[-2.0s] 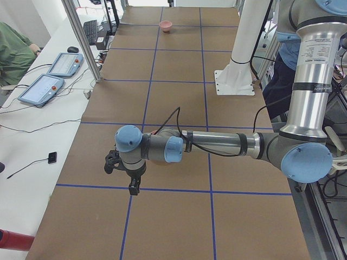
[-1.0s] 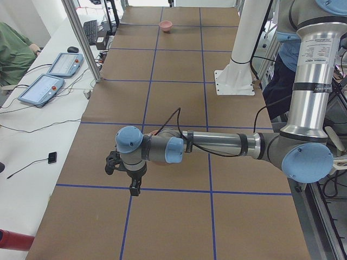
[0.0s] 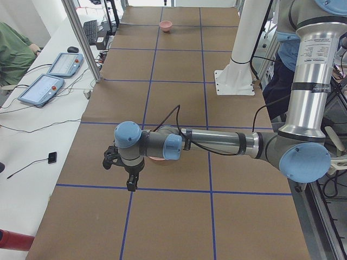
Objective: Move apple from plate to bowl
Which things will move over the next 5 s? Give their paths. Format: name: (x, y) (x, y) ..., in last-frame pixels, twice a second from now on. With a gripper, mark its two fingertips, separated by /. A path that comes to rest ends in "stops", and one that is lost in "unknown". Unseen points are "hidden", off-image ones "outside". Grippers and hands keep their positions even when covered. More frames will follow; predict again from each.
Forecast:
small pink bowl: (165, 26) (165, 26) (165, 26) (165, 26) (165, 26) (165, 26) (164, 26) (160, 27) (152, 28) (151, 35) (153, 39)
robot's left gripper: (135, 188)/(140, 169) (133, 186)/(138, 167) (131, 182)/(137, 164) (131, 182)/(137, 163) (131, 182)/(137, 163) (131, 182)/(137, 163) (131, 182)/(137, 163) (130, 180)/(136, 162) (131, 165)/(135, 148) (145, 145)/(146, 130) (153, 141)/(153, 128)
robot's right gripper: (166, 6)/(166, 1) (164, 8)/(164, 3) (163, 14)/(163, 9) (165, 19)/(164, 15) (167, 23)/(166, 19) (168, 24)/(167, 21) (166, 24)/(166, 23) (160, 23)/(160, 23) (153, 26)/(153, 26) (153, 33)/(153, 33) (156, 36)/(156, 35)

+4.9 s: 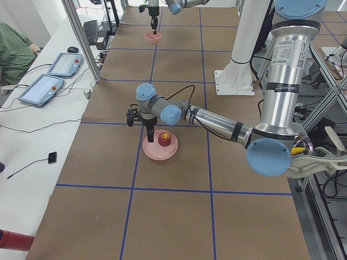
red apple: (165, 139) (165, 139) (165, 140) (165, 140) (166, 140) (168, 141) (172, 133) (168, 112) (165, 94) (163, 86) (161, 79)
small pink bowl: (153, 38) (155, 42) (157, 44) (158, 47) (159, 49) (160, 49) (160, 50) hidden hidden hidden (158, 76)
robot's left gripper: (151, 142)/(151, 128) (158, 141)/(158, 129) (161, 144)/(161, 131) (161, 148)/(161, 136) (162, 148)/(162, 136) (166, 149)/(166, 138) (172, 138)/(172, 128) (169, 110)/(169, 101) (164, 100)/(164, 91) (162, 95)/(161, 87) (161, 86)/(160, 78)
robot's right gripper: (155, 35)/(155, 35) (157, 38)/(157, 38) (159, 40)/(159, 40) (161, 45)/(161, 45) (162, 46)/(162, 46) (162, 47)/(162, 46) (163, 47)/(163, 47) (163, 55)/(163, 55) (160, 68)/(160, 68) (159, 71)/(160, 70) (154, 64)/(156, 60)

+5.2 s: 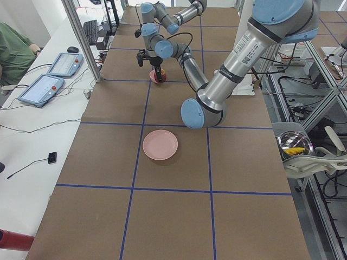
red apple: (160, 76) (159, 69) (158, 69) (158, 73) stops
robot's left gripper: (161, 82)/(159, 74) (159, 72)/(158, 64) (158, 75)/(157, 67) (157, 77)/(157, 69) (157, 79)/(157, 71) (156, 77)/(155, 68) (149, 82)/(150, 73) (141, 104)/(145, 92) (136, 144)/(140, 129) (134, 187)/(140, 168) (145, 204)/(149, 184)
robot's right gripper: (152, 58)/(155, 53) (154, 47)/(156, 41) (154, 40)/(156, 35) (154, 38)/(155, 32) (154, 37)/(155, 32) (153, 36)/(154, 30) (153, 29)/(153, 24) (155, 20)/(156, 15) (158, 15)/(160, 10) (163, 7)/(164, 3) (166, 6)/(167, 1)

